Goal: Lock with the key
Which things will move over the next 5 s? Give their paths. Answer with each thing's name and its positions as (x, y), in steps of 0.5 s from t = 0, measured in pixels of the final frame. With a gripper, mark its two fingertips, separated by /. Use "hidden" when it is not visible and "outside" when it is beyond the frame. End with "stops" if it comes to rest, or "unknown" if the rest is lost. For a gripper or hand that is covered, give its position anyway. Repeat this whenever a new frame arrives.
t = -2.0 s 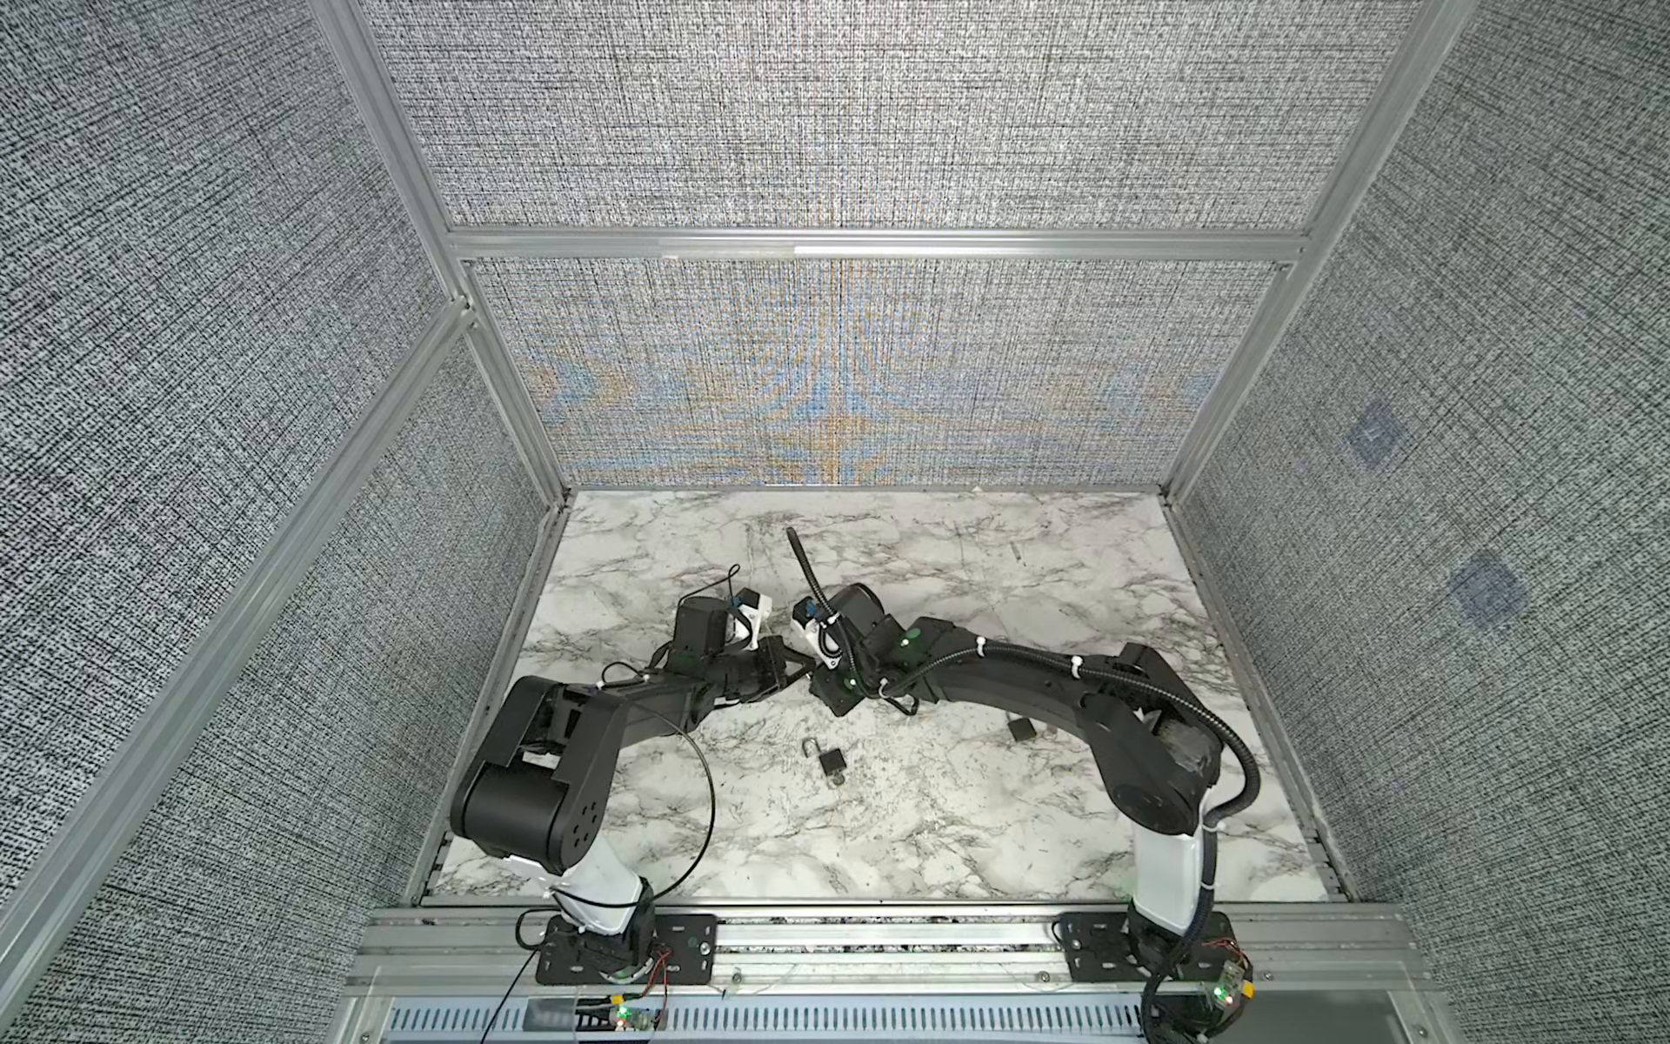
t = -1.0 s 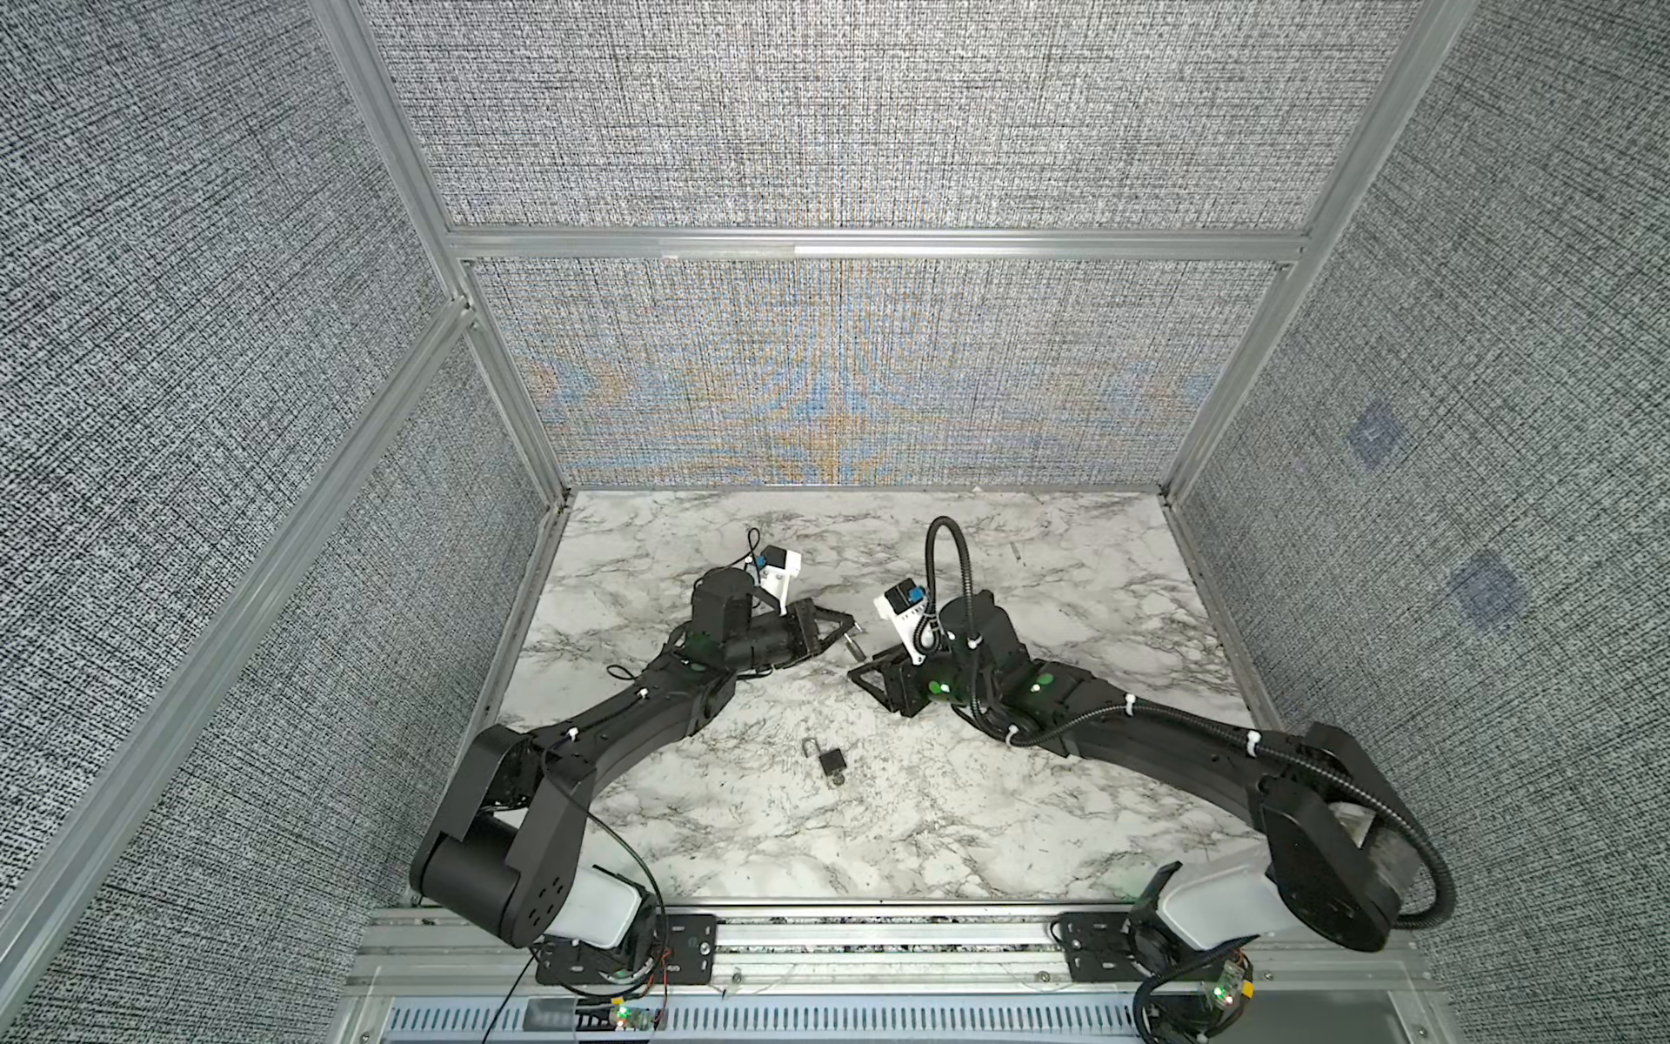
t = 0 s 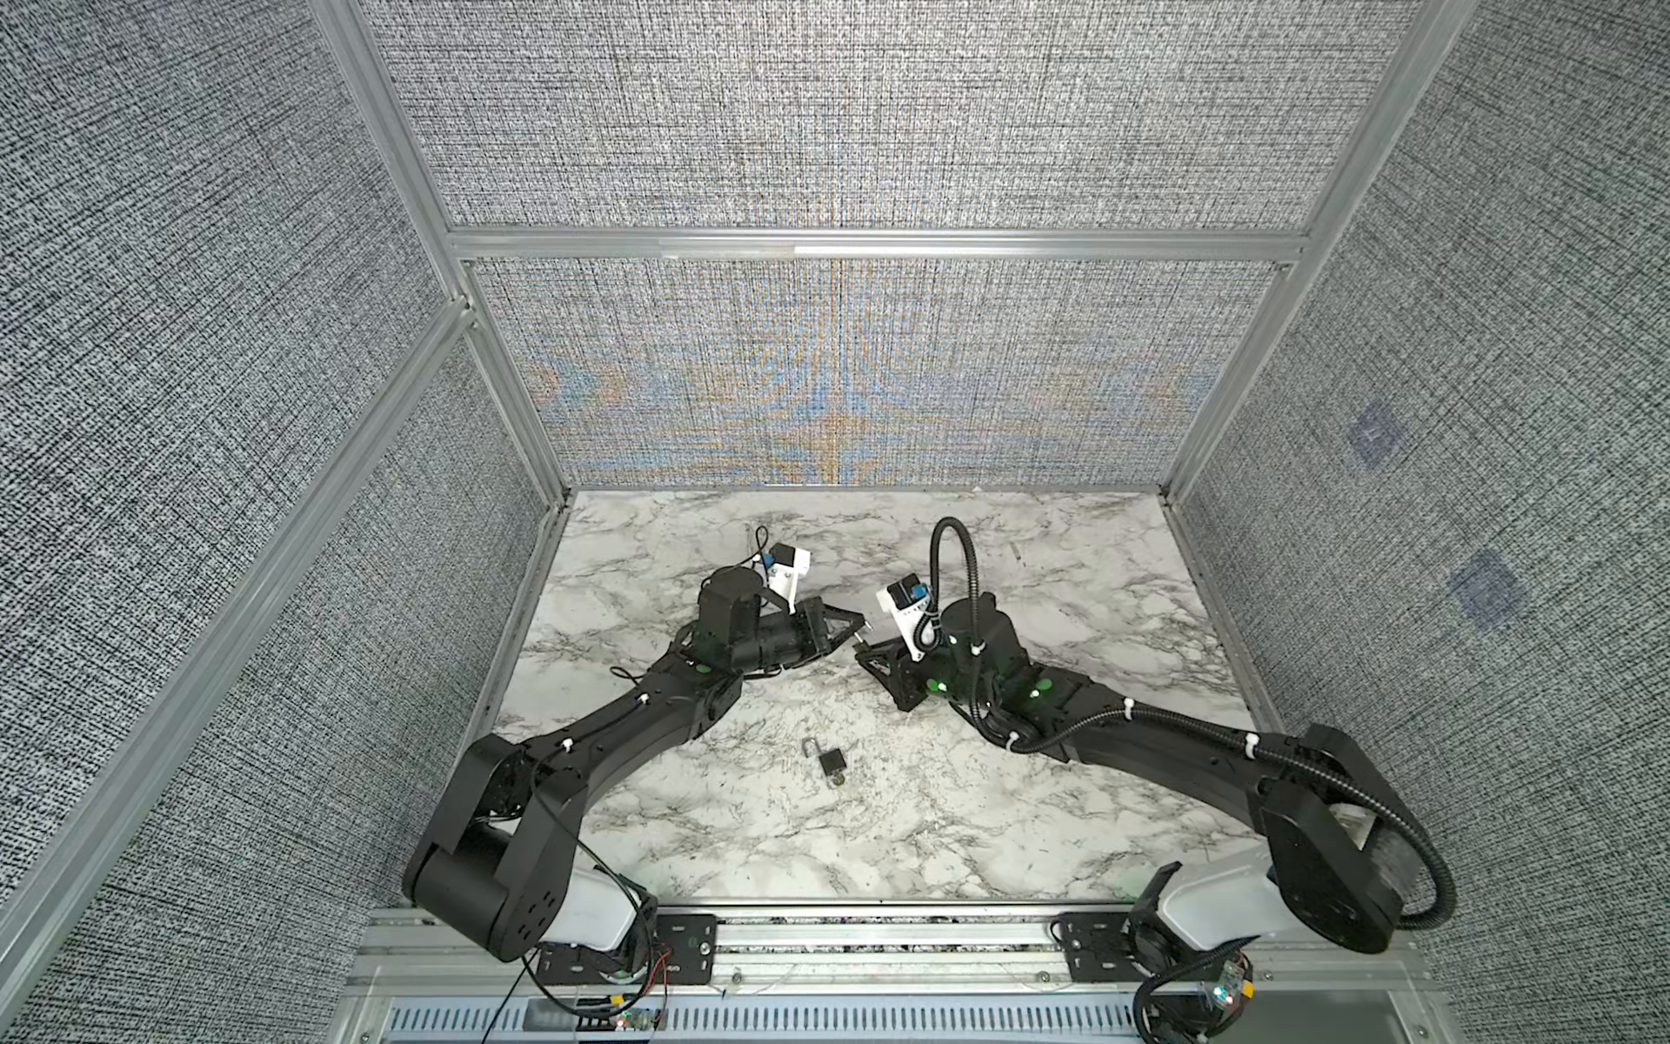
black padlock: (866, 652) (864, 652) (905, 652) (907, 674) (908, 696) (910, 694) stops
robot's left gripper: (862, 621)/(863, 621) (862, 621)/(863, 620) (835, 609)/(847, 607) (863, 613)/(871, 617) (885, 629)/(890, 634) (899, 657)/(903, 662) stops
robot's right gripper: (860, 656)/(868, 651) (866, 656)/(867, 654) (906, 662)/(907, 662) (913, 703)/(913, 703) (914, 708)/(915, 707) (912, 701)/(912, 701) (916, 692)/(917, 692) stops

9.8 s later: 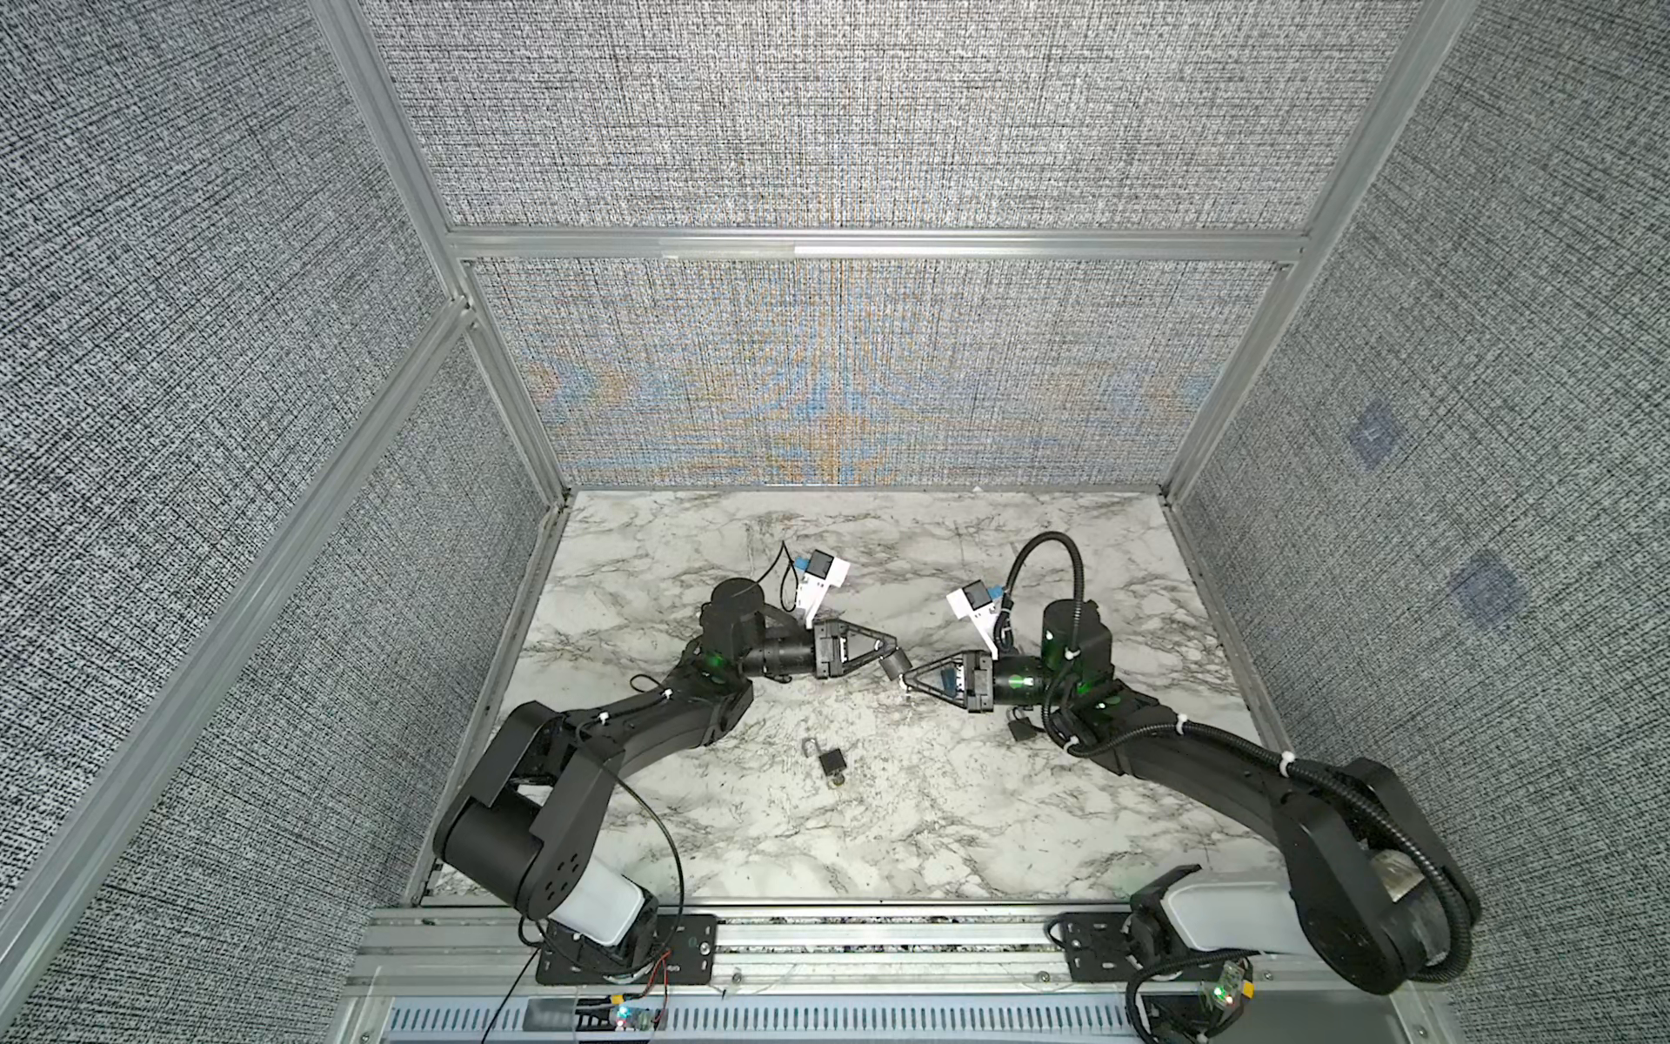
black padlock: (892, 660) (882, 639) (885, 668) (926, 731) (939, 744) (947, 751) (947, 749) (947, 749) (947, 749) hidden hidden
small silver key: (905, 681) (903, 681) (950, 660) (999, 679) (1006, 687) (1009, 695) (1001, 713) (986, 739) (971, 752) hidden hidden
robot's left gripper: (894, 643)/(895, 643) (880, 623)/(880, 623) (885, 653)/(886, 653) (932, 719)/(933, 719) (951, 739)/(952, 739) (948, 740)/(957, 740) (929, 722)/(940, 722) (888, 684)/(900, 683) (880, 689)/(891, 688) (877, 683)/(888, 683) (827, 670)/(838, 668)
robot's right gripper: (904, 679)/(904, 679) (907, 689)/(907, 689) (952, 665)/(952, 665) (1001, 682)/(1001, 682) (1012, 696)/(1012, 696) (1012, 702)/(1012, 702) (1007, 714)/(1007, 714) (983, 751)/(983, 751) (968, 754)/(969, 754) (961, 745)/(969, 747) (927, 732)/(940, 731)

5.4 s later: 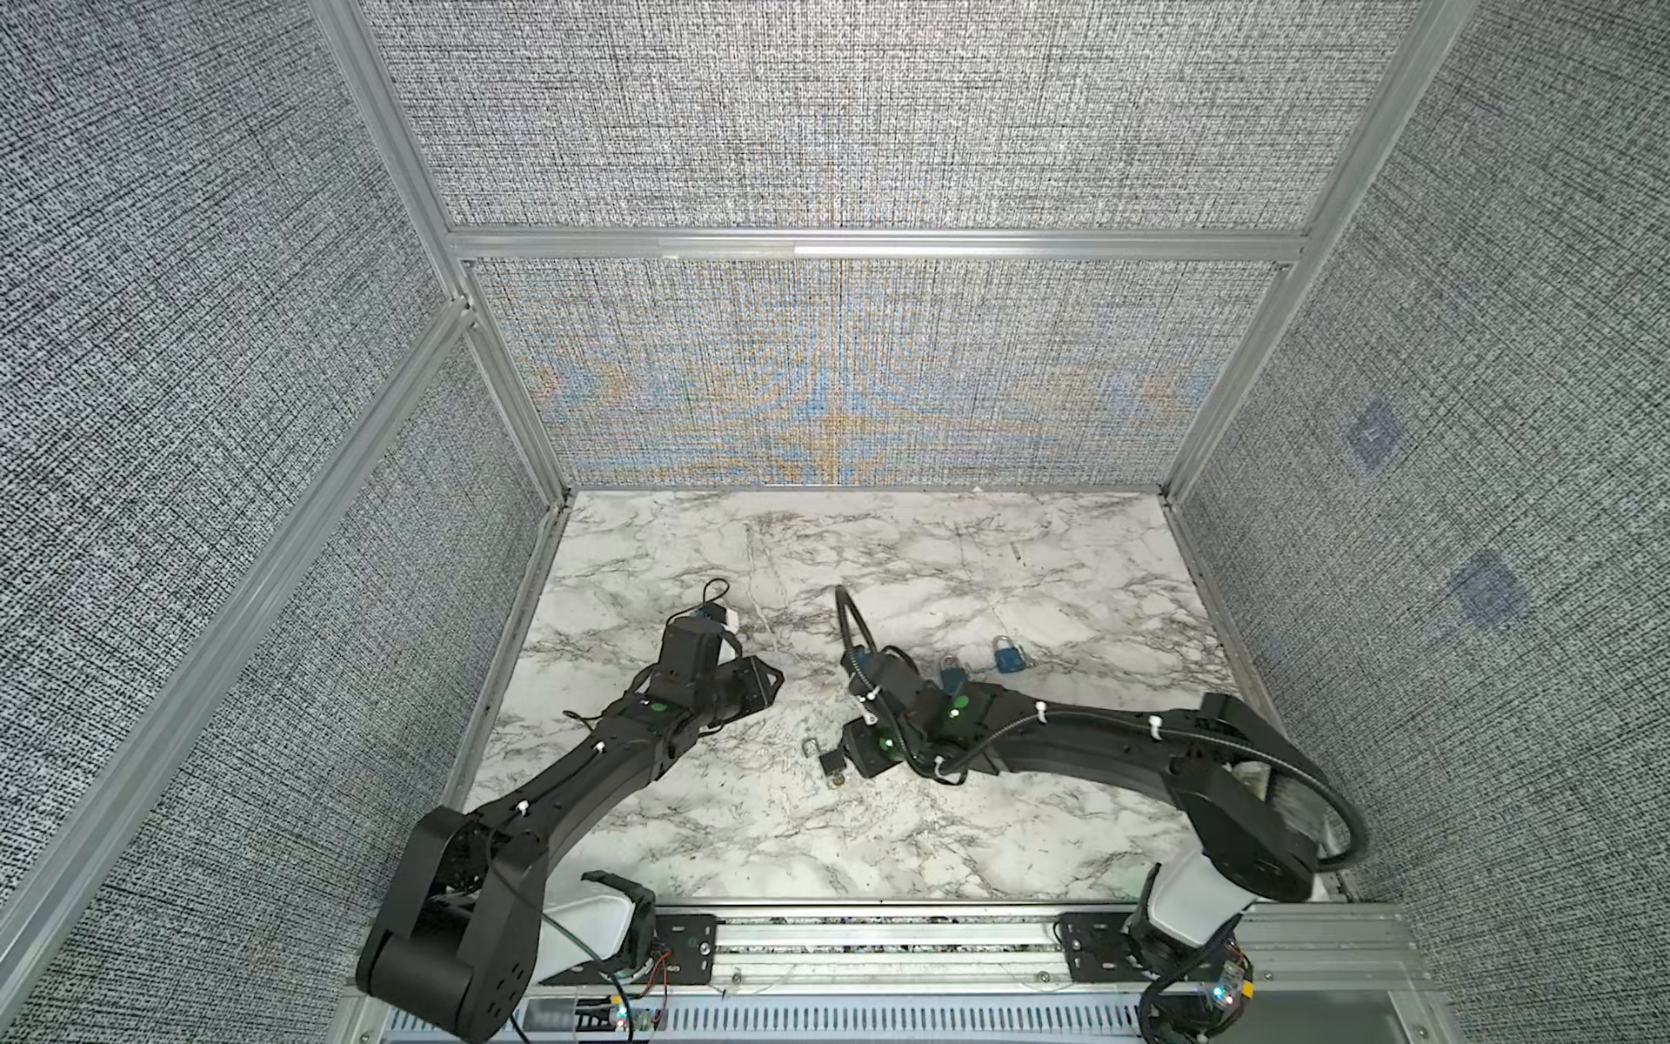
robot's left gripper: (771, 683)/(782, 678) (749, 703)/(761, 698) (744, 706)/(756, 700) (749, 720)/(762, 714) (778, 734)/(790, 728) (798, 733)/(810, 728) (813, 733)/(821, 729) (816, 731)/(821, 729) (821, 728)/(822, 727) (823, 691)/(824, 691) (829, 656)/(830, 655)
robot's right gripper: (842, 746)/(865, 736) (817, 761)/(840, 747) (818, 771)/(840, 756) (822, 768)/(836, 760) (836, 762)/(849, 754) (833, 755)/(846, 747) (833, 754)/(846, 747) (831, 751)/(845, 743) (832, 748)/(846, 741) (844, 724)/(867, 715) (838, 694)/(856, 685)

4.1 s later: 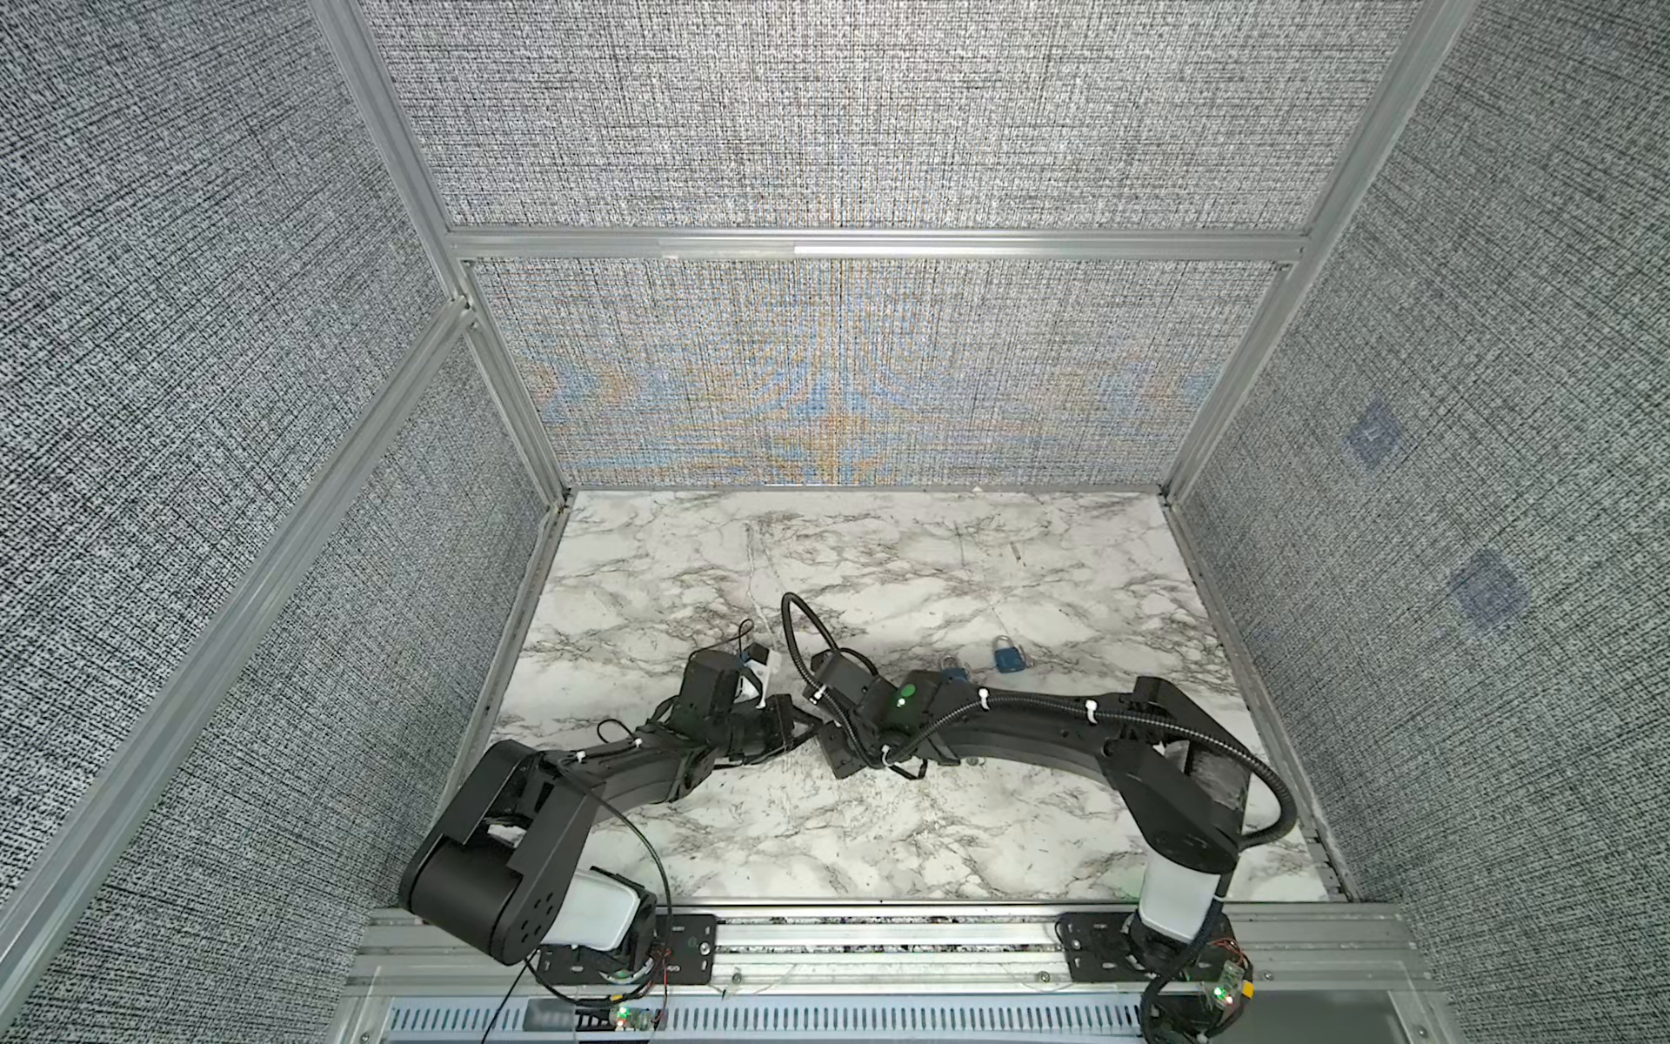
black padlock: hidden hidden (843, 673) (841, 673) (842, 673) (855, 683) (863, 693) stops
robot's left gripper: (821, 728)/(822, 728) (823, 684)/(824, 683) (831, 656)/(832, 656) (831, 650)/(832, 650) (831, 649)/(836, 646) (827, 646)/(837, 644) (841, 661)/(850, 663) (848, 673)/(855, 676) stops
robot's right gripper: (833, 747)/(846, 740) (843, 722)/(865, 713) (839, 689)/(856, 680) (841, 674)/(844, 672) (847, 670)/(850, 668) (861, 676)/(863, 675) (871, 697)/(871, 696) stops

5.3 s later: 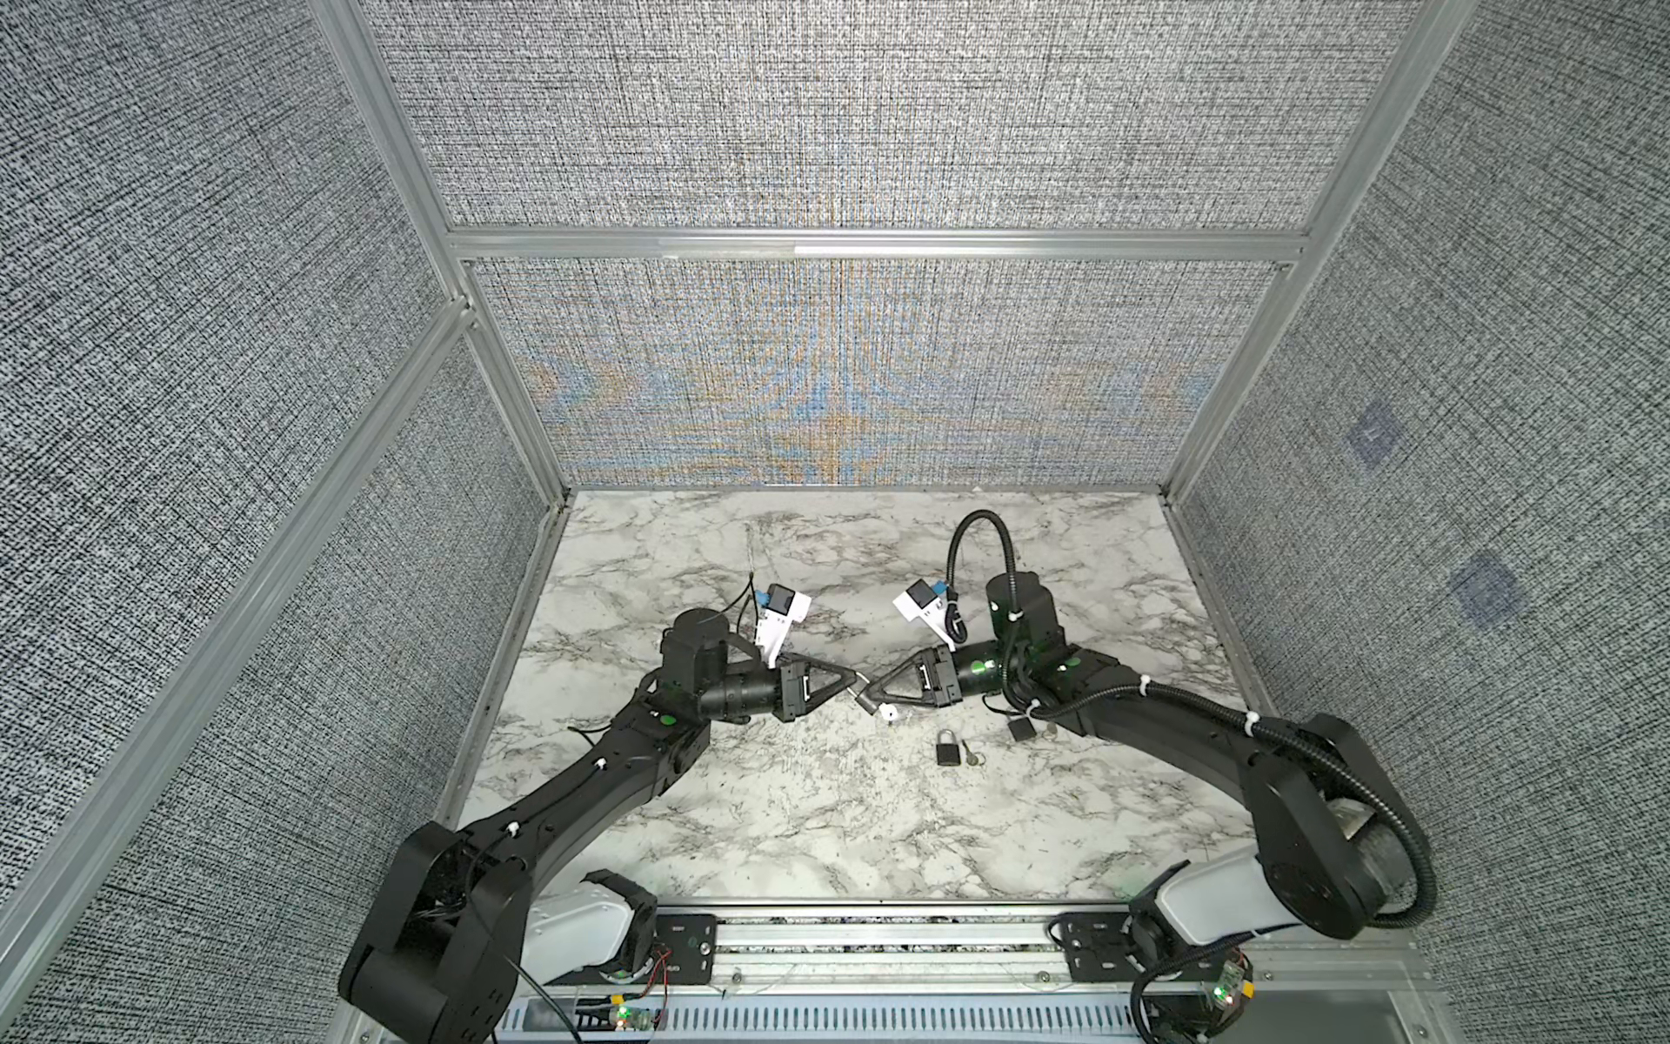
black padlock: (869, 697) (866, 692) (866, 692) (862, 694) (859, 690) (859, 689) (857, 686) (857, 676) stops
small silver key: (890, 713) (887, 710) (884, 713) (882, 713) (880, 710) (877, 708) (873, 702) (872, 693) stops
robot's left gripper: (856, 681)/(856, 681) (859, 681)/(859, 682) (861, 675)/(864, 676) (864, 676)/(869, 677) (853, 676)/(857, 677) (857, 672)/(859, 673) (859, 674)/(860, 674) (853, 656)/(853, 656) stops

